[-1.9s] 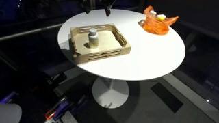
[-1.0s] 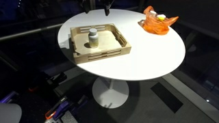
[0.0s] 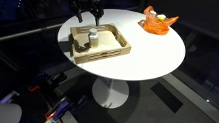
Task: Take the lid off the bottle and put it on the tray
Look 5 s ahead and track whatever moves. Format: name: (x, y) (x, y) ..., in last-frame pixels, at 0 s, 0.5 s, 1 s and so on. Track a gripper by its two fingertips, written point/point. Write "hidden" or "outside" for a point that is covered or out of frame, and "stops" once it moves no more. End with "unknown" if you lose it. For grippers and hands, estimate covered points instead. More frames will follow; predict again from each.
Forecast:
gripper: (97, 26)/(82, 23) (98, 31)/(83, 28) (99, 33)/(85, 29) (99, 33)/(86, 29) (99, 33)/(87, 30) (97, 33)/(88, 31) (96, 33)/(90, 31) (99, 30)/(92, 29) (98, 33)/(92, 31) (96, 35)/(91, 32) (96, 35)/(90, 32)

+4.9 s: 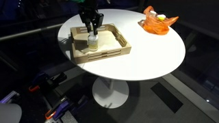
white bottle lid: (92, 33) (92, 33) (91, 34) (91, 34) (90, 34) (92, 31) (95, 29) (96, 31) (95, 33) (95, 36) (95, 39)
gripper: (95, 35)/(90, 33) (96, 34)/(90, 32) (95, 35)/(90, 33) (93, 36)/(89, 34) (91, 37)/(88, 34) (94, 33)/(90, 31) (99, 30)/(94, 28) (99, 33)/(95, 31) (98, 36)/(93, 34) (97, 38)/(92, 36) (100, 37)/(90, 34)

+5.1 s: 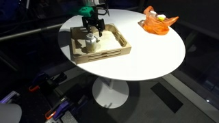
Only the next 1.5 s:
gripper: (100, 36)/(90, 33) (103, 34)/(92, 31) (103, 30)/(90, 27) (100, 18)/(86, 14)

